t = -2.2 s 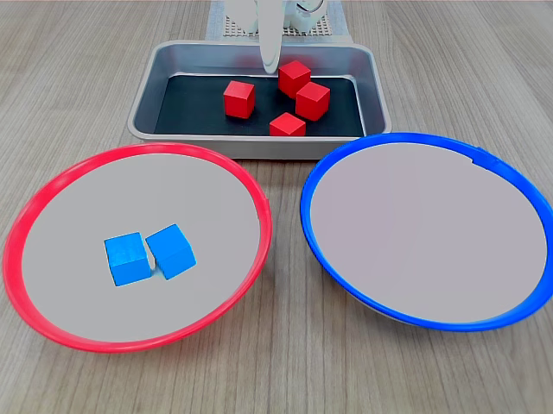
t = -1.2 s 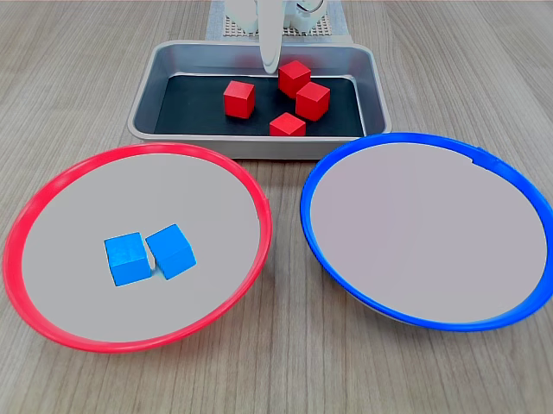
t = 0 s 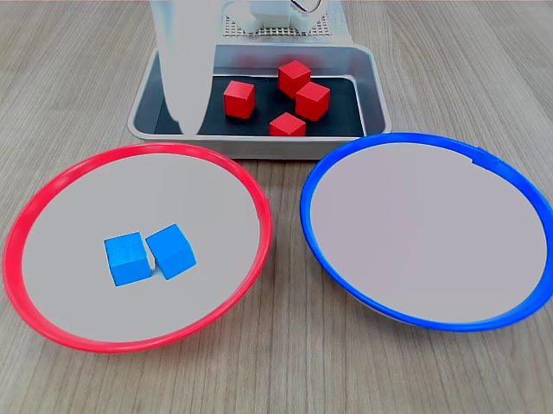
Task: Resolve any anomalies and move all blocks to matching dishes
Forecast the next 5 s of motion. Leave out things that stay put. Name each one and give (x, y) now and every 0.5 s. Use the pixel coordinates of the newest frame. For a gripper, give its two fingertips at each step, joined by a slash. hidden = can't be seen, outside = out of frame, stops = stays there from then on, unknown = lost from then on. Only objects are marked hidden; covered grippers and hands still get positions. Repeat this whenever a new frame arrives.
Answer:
blue cube: (171, 252) (171, 252) (175, 227) (230, 228) (318, 245) (406, 262) (423, 266) stops
blue cube: (128, 259) (128, 259) (125, 259) (124, 260) (124, 260) (124, 260) (124, 260) (127, 262) (134, 253) (213, 218) (392, 156)
white robot gripper: (177, 118)/(189, 133) (170, 223)/(191, 245) (169, 208)/(193, 239) (161, 196)/(183, 230) (149, 187)/(165, 217) (137, 178)/(148, 204) (111, 217)/(112, 247) (113, 238)/(121, 270) (123, 236)/(143, 273) (196, 207)/(226, 242) (367, 157)/(410, 178)

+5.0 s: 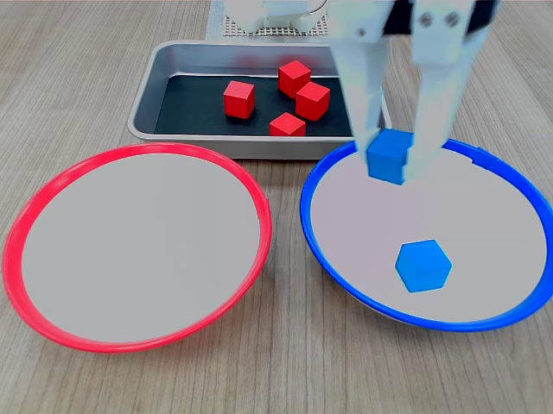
blue cube: (392, 156) (428, 227) stops
red cube: (288, 132) (288, 132) (288, 132) (288, 132) (287, 108) (286, 84) (259, 118) (192, 238) (166, 285) (165, 282) (164, 279)
white robot gripper: (367, 157)/(410, 178) (325, 122)/(374, 138) (232, 93)/(276, 108) (256, 120)/(302, 132) (260, 103)/(301, 115) (265, 87)/(300, 98) (240, 103)/(272, 118) (170, 169)/(203, 194) (164, 165)/(189, 191) (200, 115)/(212, 135) (236, 66)/(235, 78)

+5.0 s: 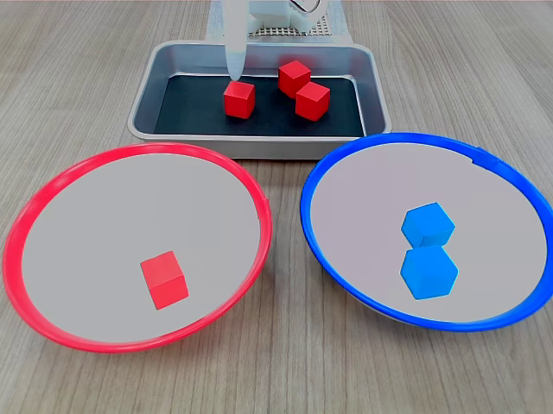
red cube: (239, 100) (239, 100) (211, 125) (162, 167) (150, 199) (139, 231) (130, 257) stops
red cube: (313, 101) (313, 101) (313, 101) (313, 101) (313, 101) (313, 101) (313, 101) (311, 100) (292, 95) (233, 110) (195, 252)
white robot gripper: (236, 66)/(235, 78) (244, 87)/(237, 109) (219, 116)/(204, 142) (175, 158)/(149, 187) (217, 128)/(209, 157) (260, 99)/(270, 126) (294, 79)/(321, 104) (291, 94)/(325, 111) (279, 90)/(302, 105) (226, 95)/(236, 113) (191, 190)/(195, 219)

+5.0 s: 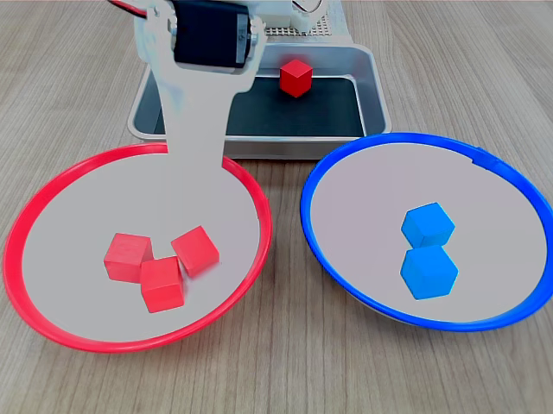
red cube: (129, 258) (128, 258) (127, 258) (127, 258) (127, 258) (127, 258) (125, 259) (118, 264) stops
red cube: (296, 78) (296, 78) (296, 78) (294, 77) (277, 86) (217, 141) (166, 196) (158, 238) stops
white robot gripper: (191, 190)/(195, 219) (235, 110)/(254, 134) (270, 50)/(303, 71) (272, 69)/(309, 87) (264, 81)/(287, 96) (208, 134)/(223, 154) (162, 169)/(172, 190) (179, 118)/(193, 125) (264, 48)/(261, 41) (265, 68)/(262, 60) (268, 72)/(265, 64)

